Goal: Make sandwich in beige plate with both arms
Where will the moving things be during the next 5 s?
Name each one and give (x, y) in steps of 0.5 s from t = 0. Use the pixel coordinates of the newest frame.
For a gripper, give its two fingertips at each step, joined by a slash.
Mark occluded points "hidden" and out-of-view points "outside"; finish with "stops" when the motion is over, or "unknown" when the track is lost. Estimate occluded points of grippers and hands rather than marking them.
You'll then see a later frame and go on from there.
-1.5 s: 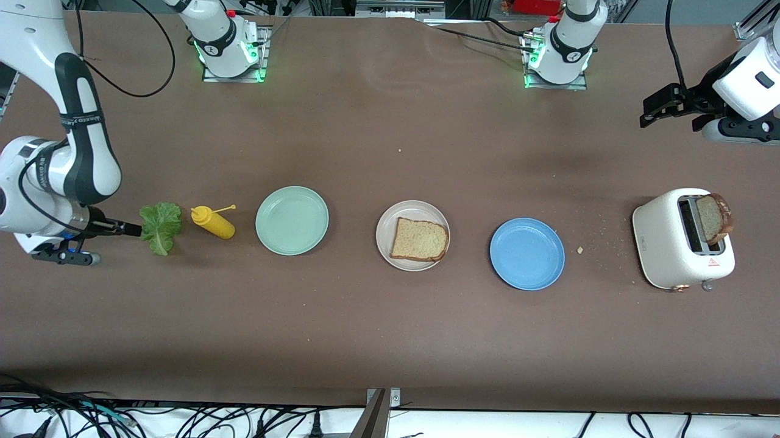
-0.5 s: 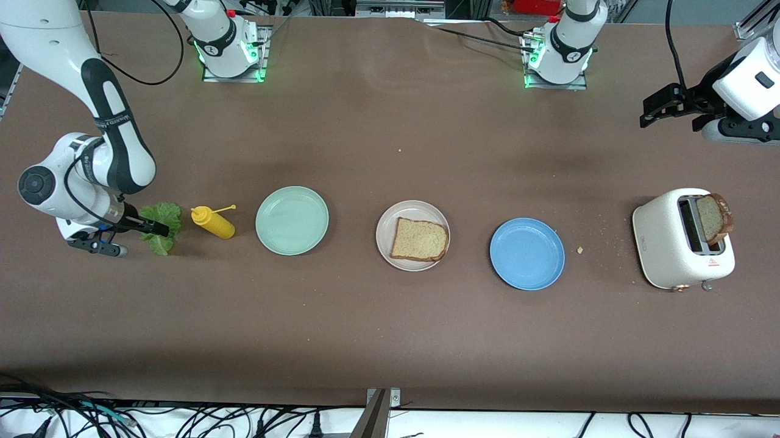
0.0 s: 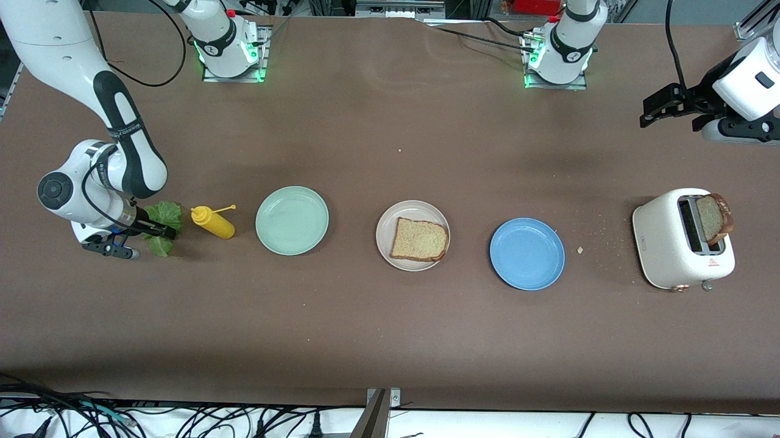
green lettuce leaf: (161, 227) (144, 224) (127, 220) (112, 216) (150, 206) (226, 196) (314, 198) (381, 210) (404, 218) (410, 222) (412, 226)
robot's left gripper: (643, 122)/(692, 126) (643, 122)/(692, 126) (643, 122)/(692, 126) (643, 122)/(691, 126) (643, 122)/(692, 126) (643, 122)/(692, 126) (643, 122)/(692, 125) (643, 122)/(692, 125) (664, 127)/(712, 127) (706, 171)/(755, 171) (705, 218)/(748, 220)
robot's right gripper: (148, 231)/(171, 236) (157, 234)/(160, 235) (141, 234)/(144, 235) (104, 221)/(107, 221) (134, 214)/(138, 214) (223, 202)/(226, 201) (310, 206)/(313, 205) (379, 217)/(381, 216) (404, 222)/(407, 221) (408, 227)/(412, 225) (390, 236)/(416, 224)

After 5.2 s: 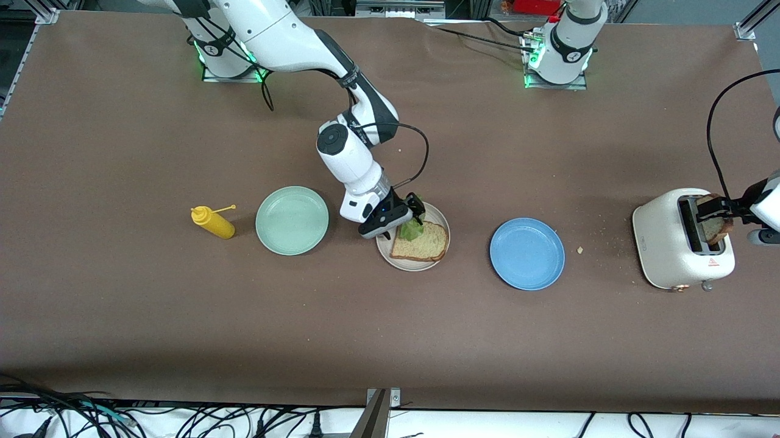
dark-crusted bread slice: (713, 219) (713, 219) (713, 219) (703, 212) (667, 207) (552, 210) (471, 223) (425, 227) (413, 227) stops
robot's left gripper: (700, 219)/(742, 220) (702, 214)/(736, 213) (711, 212)/(716, 211) (748, 196)/(752, 196) (673, 193)/(677, 194) (560, 199)/(563, 200) (480, 216)/(482, 216) (431, 223)/(433, 223) (423, 220)/(424, 221) (424, 221)/(435, 230) (448, 226)/(467, 246)
robot's right gripper: (389, 237)/(419, 223) (398, 240)/(428, 226) (387, 257)/(418, 243) (373, 267)/(405, 254) (353, 262)/(386, 250) (317, 246)/(351, 236) (239, 245)/(274, 237) (148, 234)/(184, 225) (104, 211)/(146, 204) (106, 180)/(151, 179) (75, 144)/(123, 145)

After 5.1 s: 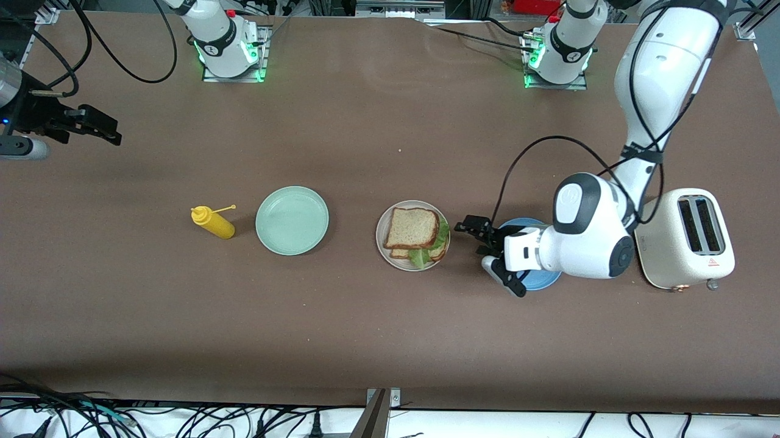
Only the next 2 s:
robot's left gripper: (457, 227)/(477, 248) (528, 215)/(553, 240) (589, 174)/(631, 195) (628, 145)/(681, 158) (634, 140)/(685, 151)

